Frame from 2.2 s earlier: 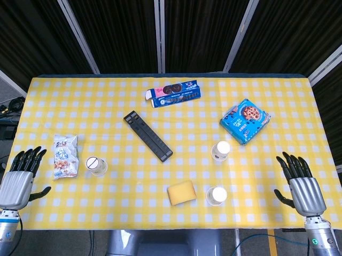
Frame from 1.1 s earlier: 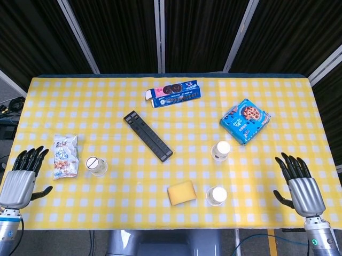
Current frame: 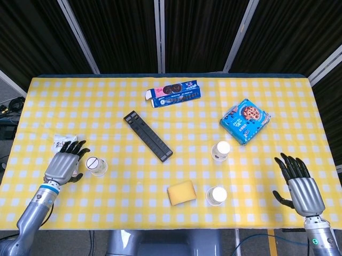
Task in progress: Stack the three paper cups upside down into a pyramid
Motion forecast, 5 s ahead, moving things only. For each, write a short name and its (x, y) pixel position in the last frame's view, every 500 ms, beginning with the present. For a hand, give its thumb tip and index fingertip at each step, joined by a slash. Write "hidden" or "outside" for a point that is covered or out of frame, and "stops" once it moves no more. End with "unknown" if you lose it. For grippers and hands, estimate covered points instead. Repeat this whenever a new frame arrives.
white paper cup with black line: (96, 166) (97, 166) (104, 164) (131, 163) (154, 167) (160, 170) stops
left robot hand: (82, 174)/(89, 150) (90, 171)/(97, 153) (98, 169)/(105, 153) (123, 168)/(132, 153) (147, 171)/(157, 157) (153, 175)/(164, 154) (139, 173)/(150, 145) (93, 180)/(96, 148) (63, 188)/(59, 155) (57, 188)/(52, 155) (55, 187)/(48, 153)
right robot hand: (274, 191)/(275, 158) (274, 191)/(275, 158) (274, 191)/(276, 157) (276, 189)/(279, 156) (277, 189)/(281, 155) (277, 189)/(280, 156) (276, 189)/(279, 156) (274, 190)/(276, 157) (269, 193)/(269, 160) (251, 201)/(246, 168) (225, 210)/(214, 177)

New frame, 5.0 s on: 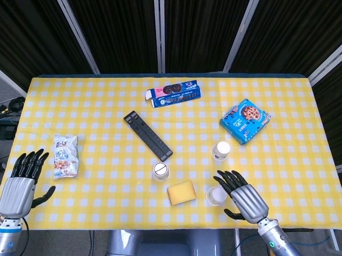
white paper cup: (216, 196) (216, 196) (216, 196) (217, 196) (216, 195) (208, 190) (199, 177) (185, 176) (179, 173) (175, 172) (175, 171)
right robot hand: (225, 210)/(214, 177) (218, 210)/(208, 181) (218, 207)/(209, 184) (221, 203)/(214, 185) (223, 201)/(216, 184) (216, 196)/(209, 179) (207, 183)/(200, 167) (193, 181)/(186, 166) (186, 178)/(180, 163) (182, 177)/(176, 163) (186, 177)/(178, 157)

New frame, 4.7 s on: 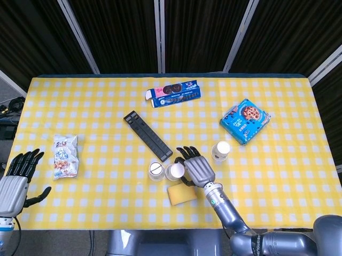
white paper cup: (220, 151) (220, 151) (220, 151) (220, 151) (219, 151) (206, 151) (183, 155) (165, 167) (164, 168) (166, 167) (167, 167)
right robot hand: (182, 177)/(175, 163) (189, 177)/(180, 153) (211, 165)/(206, 140) (224, 158)/(222, 136) (224, 156)/(222, 139) (213, 155)/(210, 140) (193, 160)/(186, 144) (174, 173)/(166, 156) (172, 172)/(164, 156) (174, 172)/(166, 156) (175, 173)/(164, 146)

